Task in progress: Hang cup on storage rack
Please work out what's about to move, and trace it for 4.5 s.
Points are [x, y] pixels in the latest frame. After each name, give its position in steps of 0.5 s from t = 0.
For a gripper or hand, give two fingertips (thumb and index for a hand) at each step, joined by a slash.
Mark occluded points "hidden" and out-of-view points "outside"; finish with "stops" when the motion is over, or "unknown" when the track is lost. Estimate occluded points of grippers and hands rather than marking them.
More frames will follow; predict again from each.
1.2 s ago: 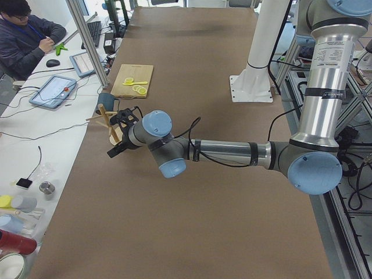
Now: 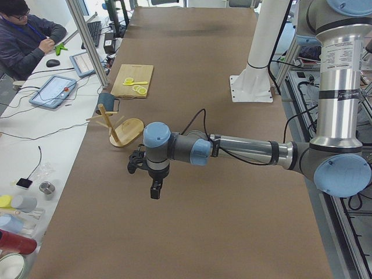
human hand on the left: [51, 40]/[54, 43] [53, 43]/[56, 46] [55, 45]/[58, 48] stops
human hand on the right: [48, 38]/[46, 40] [47, 40]/[44, 43] [47, 42]/[42, 47] [46, 44]/[40, 49] [43, 41]/[38, 45] [28, 22]/[24, 17] [23, 10]/[20, 3] [28, 6]/[25, 1] [29, 6]/[26, 1] [27, 9]/[26, 3]
robot's left gripper: [156, 197]/[162, 178] [168, 200]/[172, 181] [172, 196]/[175, 176] [174, 194]/[177, 175] stops
robot's right gripper: [178, 4]/outside [178, 4]/outside [181, 5]/[182, 0] [182, 5]/[183, 1] [184, 6]/[186, 2] stops

